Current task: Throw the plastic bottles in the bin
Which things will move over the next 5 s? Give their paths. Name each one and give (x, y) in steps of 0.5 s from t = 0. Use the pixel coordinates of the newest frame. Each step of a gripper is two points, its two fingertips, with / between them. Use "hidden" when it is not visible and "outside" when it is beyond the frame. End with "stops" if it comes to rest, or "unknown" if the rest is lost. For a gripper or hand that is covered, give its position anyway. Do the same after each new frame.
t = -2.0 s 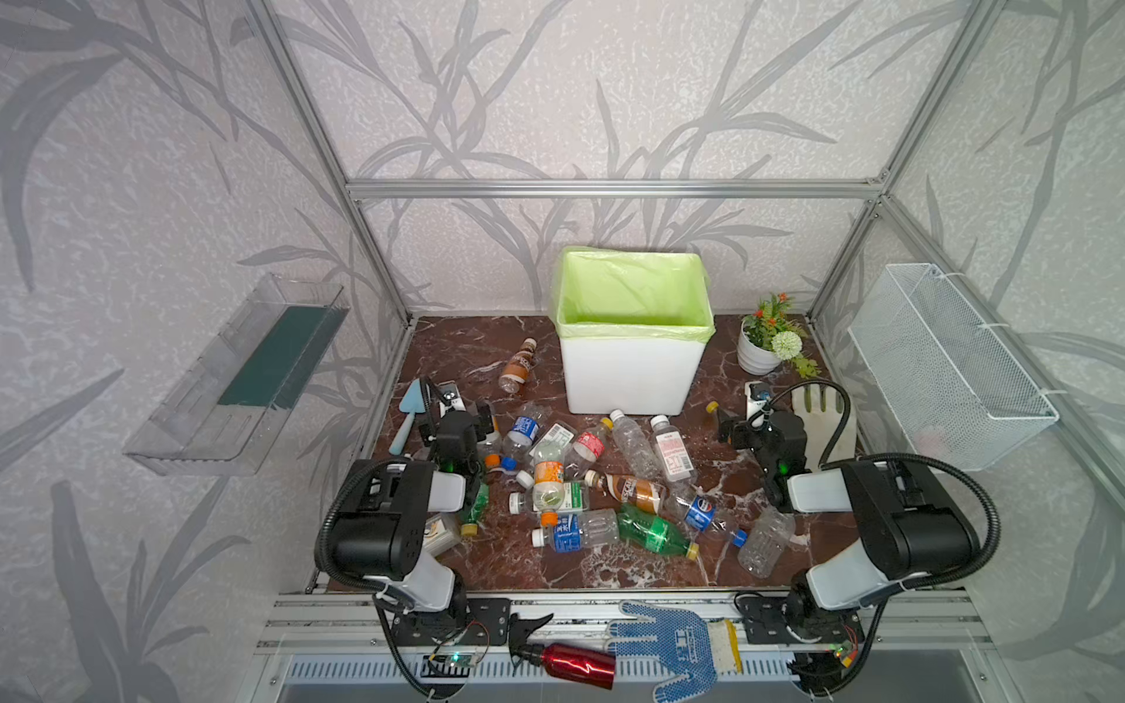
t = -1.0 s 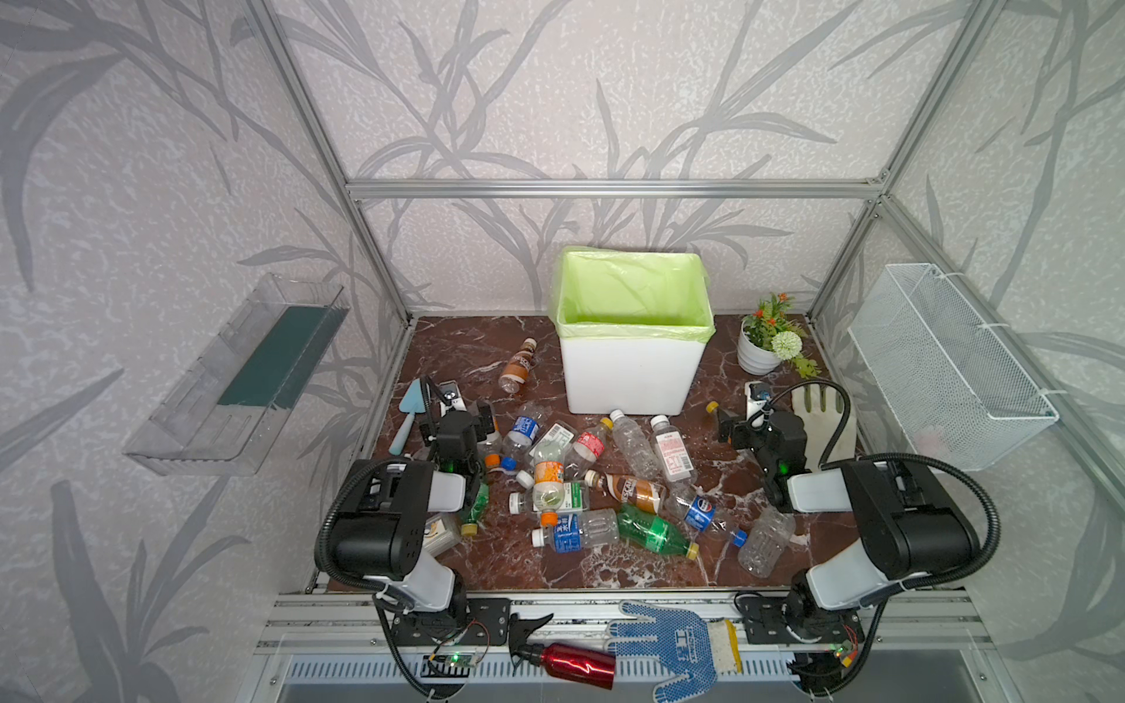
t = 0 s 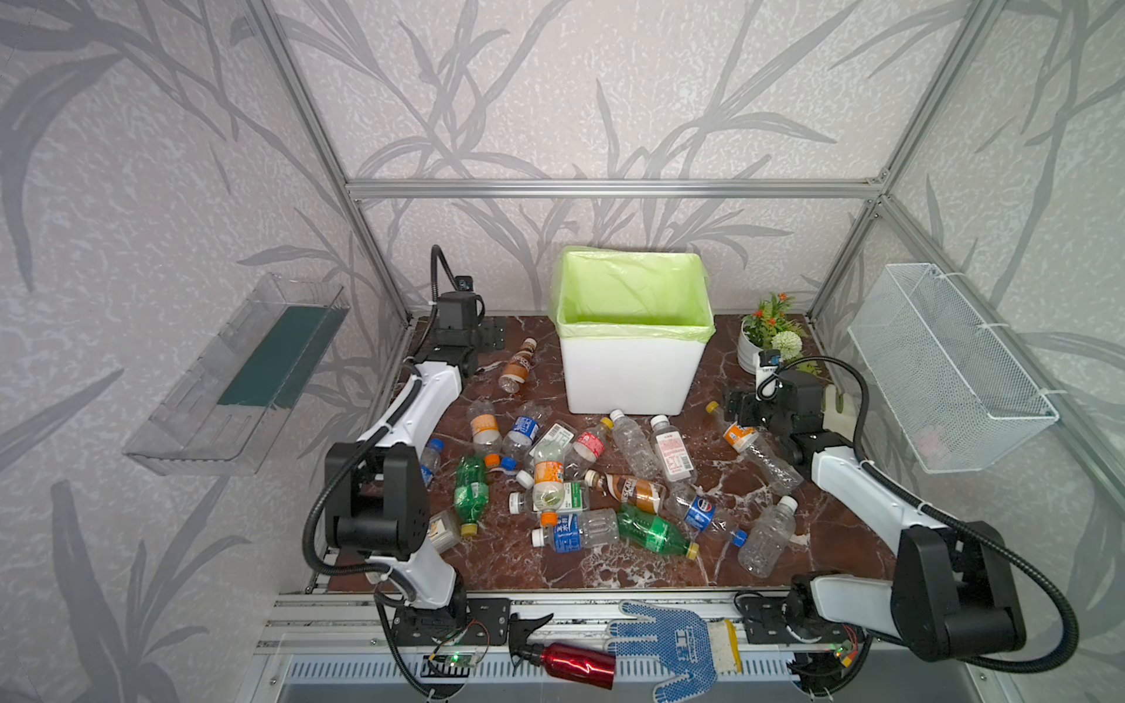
brown tea bottle: (517, 367) (517, 367) (517, 367) (499, 319) (469, 246) hidden hidden hidden hidden hidden hidden
yellow-capped bottle with orange label: (758, 450) (758, 450) (758, 450) (758, 450) (758, 450) (758, 450) (758, 450) (758, 450) (758, 444) (758, 415) (918, 250)
robot's left gripper: (455, 324)/(498, 324) (500, 348)/(535, 355) (503, 362)/(533, 368) (507, 359)/(521, 359) (446, 213)/(467, 211) (578, 288)/(621, 298) (483, 299)/(537, 302) (449, 380)/(503, 371) (455, 404)/(503, 393) (459, 412)/(506, 401) (460, 421)/(505, 407)
robot's right gripper: (722, 392)/(762, 390) (722, 411)/(761, 411) (725, 416)/(765, 416) (725, 415)/(766, 414) (736, 400)/(780, 399) (735, 408)/(779, 408) (728, 408)/(768, 407) (723, 434)/(760, 424) (732, 449)/(759, 436) (737, 407)/(760, 398) (855, 256)/(894, 255)

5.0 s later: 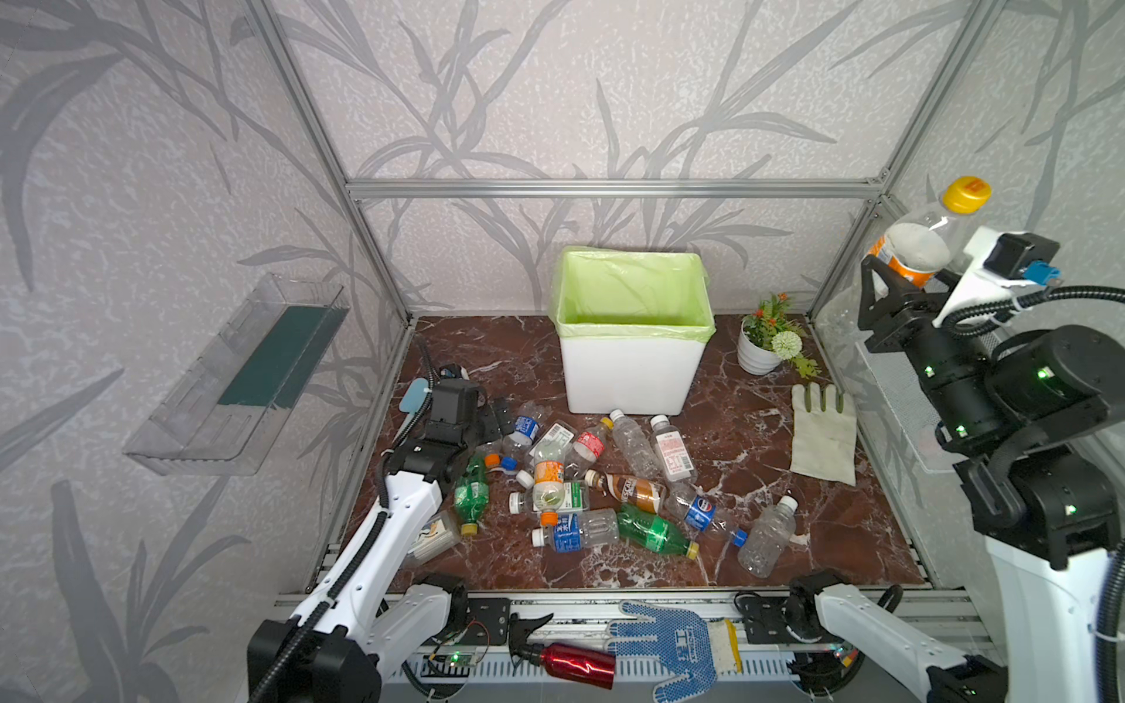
yellow-capped bottle with orange label: (918, 250) (610, 257) hidden hidden hidden hidden hidden hidden hidden hidden hidden
orange-capped clear bottle: (485, 432) (485, 432) (485, 432) (485, 432) (485, 432) (485, 432) (482, 404) (547, 276) hidden hidden hidden
robot's left gripper: (460, 421)/(505, 407) (459, 428)/(504, 412) (458, 428)/(503, 413) (469, 419)/(512, 410) (465, 430)/(502, 420) (469, 431)/(499, 421) (471, 402)/(489, 394) (435, 219)/(458, 211) (557, 253)/(608, 258) (496, 331)/(549, 327) (512, 455)/(559, 453)
robot's right gripper: (855, 256)/(894, 255) (627, 294)/(671, 277) (730, 244)/(789, 230) (723, 357)/(769, 355) (737, 395)/(780, 400) (732, 395)/(775, 401) (734, 393)/(776, 400) (745, 389)/(788, 397) (743, 393)/(786, 400) (742, 394)/(785, 402) (740, 401)/(783, 409)

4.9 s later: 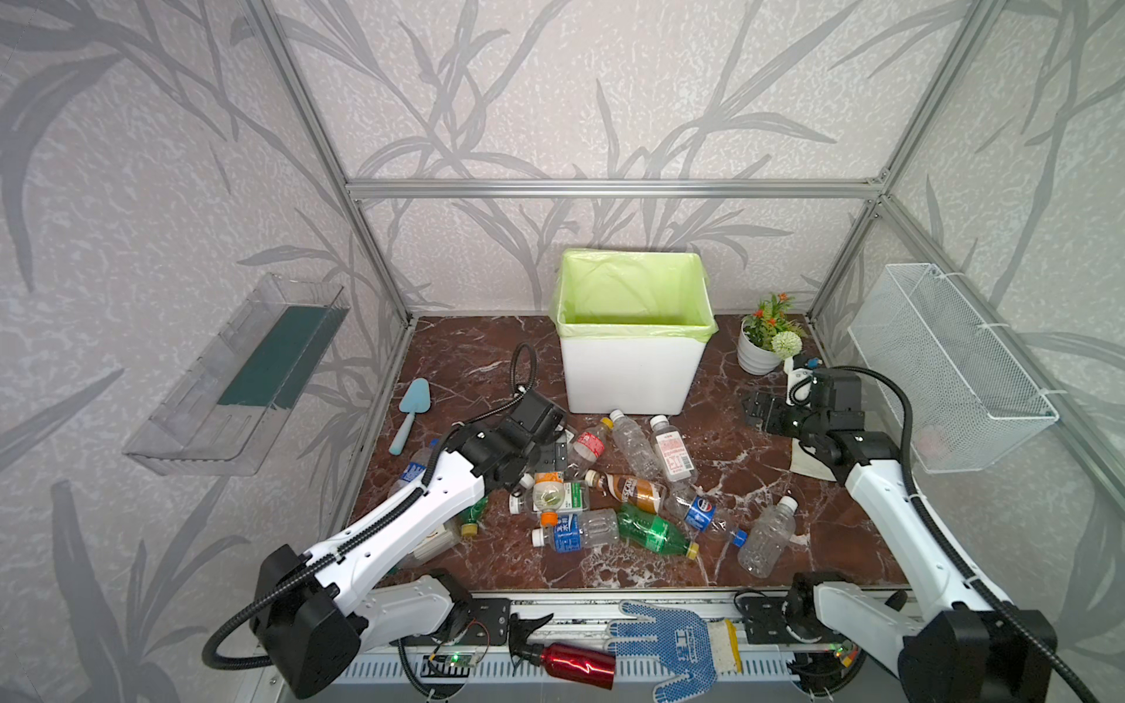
orange-capped clear bottle: (548, 482) (548, 482) (548, 482) (545, 441) (587, 313) (664, 318) hidden hidden hidden hidden hidden
unlabelled clear bottle with white cap: (766, 536) (766, 536) (766, 536) (766, 536) (766, 536) (766, 536) (766, 536) (766, 536) (766, 536) (765, 532) (778, 444)
robot's left gripper: (510, 450)/(558, 448) (526, 467)/(567, 464) (538, 474)/(565, 472) (533, 435)/(558, 433) (500, 245)/(532, 241) (608, 260)/(659, 272) (535, 295)/(590, 303) (496, 346)/(547, 344) (491, 361)/(540, 357) (490, 363)/(538, 359) (480, 373)/(529, 366)
robot's right gripper: (741, 401)/(783, 409) (740, 402)/(783, 410) (739, 405)/(782, 414) (740, 406)/(783, 414) (750, 397)/(794, 405) (748, 399)/(791, 407) (742, 408)/(783, 419) (763, 447)/(806, 474) (763, 501)/(803, 536) (755, 515)/(783, 539) (765, 449)/(790, 465)

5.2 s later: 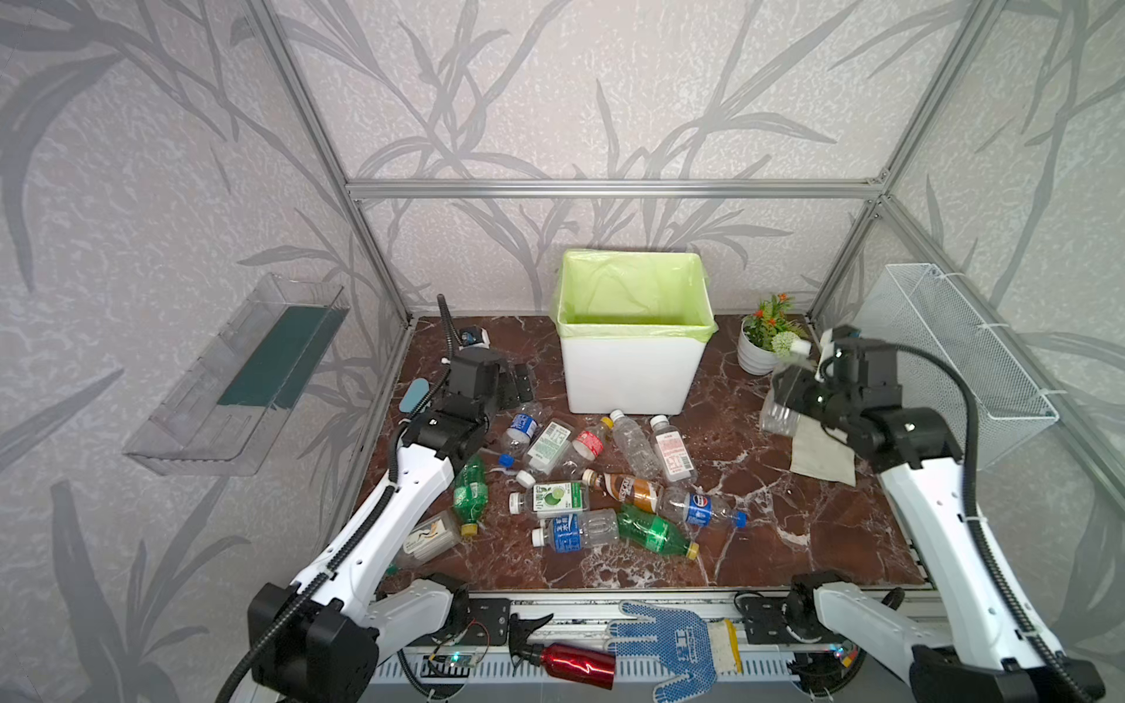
unlabelled clear bottle with white cap: (786, 390) (744, 254) hidden hidden hidden hidden hidden hidden hidden hidden hidden
blue-capped bottle with blue label: (522, 434) (522, 434) (522, 434) (522, 434) (522, 434) (518, 430) (511, 406) (462, 211) hidden hidden hidden
robot's left gripper: (476, 379)/(523, 369) (467, 404)/(511, 390) (474, 414)/(517, 401) (485, 409)/(528, 402) (503, 413)/(539, 411) (502, 428)/(535, 427) (505, 409)/(524, 407) (481, 201)/(512, 194) (582, 273)/(630, 279) (517, 303)/(570, 307) (466, 364)/(515, 355)
robot's right gripper: (776, 376)/(803, 387) (774, 222)/(802, 228) (683, 273)/(730, 271) (734, 313)/(778, 321) (749, 384)/(787, 402) (762, 397)/(795, 420) (767, 396)/(799, 420) (768, 396)/(798, 422) (771, 390)/(800, 414) (764, 405)/(791, 430) (719, 419)/(752, 431)

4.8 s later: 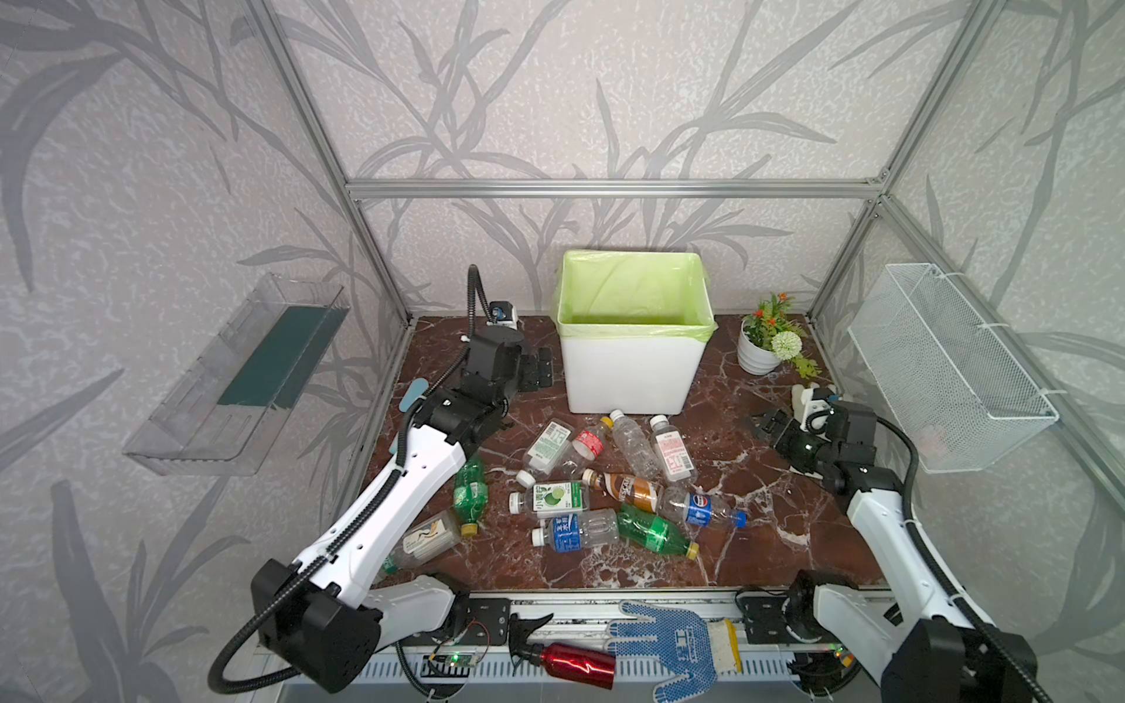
white-capped bottle with blue label: (577, 531) (577, 531) (577, 531) (576, 533) (572, 542) (579, 506) (627, 336) (639, 290) hidden hidden hidden
robot's left gripper: (493, 352)/(543, 351) (452, 389)/(499, 375) (448, 400)/(494, 385) (447, 403)/(493, 387) (445, 408)/(491, 393) (444, 413)/(489, 397) (449, 421)/(494, 405) (463, 425)/(506, 412) (488, 412)/(533, 412) (513, 429)/(553, 436) (524, 441)/(563, 449)
robot's right gripper: (745, 416)/(773, 439) (657, 434)/(690, 420) (579, 527)/(589, 482) (573, 555)/(572, 513) (576, 566)/(573, 529) (567, 549)/(566, 517) (586, 362)/(606, 321) (621, 265)/(649, 242) (681, 233)/(739, 200) (696, 310)/(743, 295) (739, 376)/(785, 376)

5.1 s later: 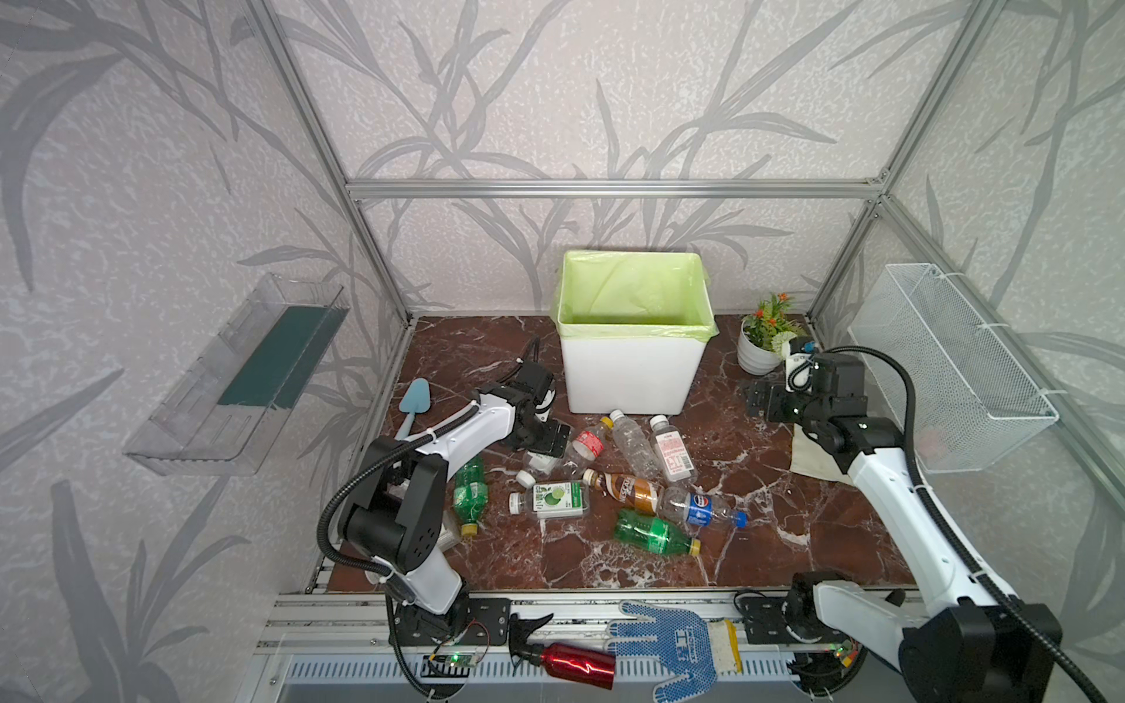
white-capped bottle with pale green label: (547, 452) (543, 452) (525, 448) (522, 446) (533, 428) (595, 343) (666, 315) hidden hidden hidden hidden
robot's left gripper: (526, 442)/(565, 450) (524, 447)/(560, 454) (507, 443)/(539, 446) (502, 441)/(539, 441) (505, 428)/(530, 425) (457, 224)/(490, 218) (571, 262)/(621, 269) (474, 329)/(530, 325) (441, 450)/(491, 437) (451, 487)/(494, 469) (451, 491)/(492, 473)
robot's right gripper: (741, 389)/(786, 391) (733, 416)/(773, 425) (732, 415)/(772, 424) (732, 416)/(771, 426) (732, 418)/(772, 428) (735, 414)/(775, 423) (733, 417)/(773, 427) (730, 424)/(769, 433) stops

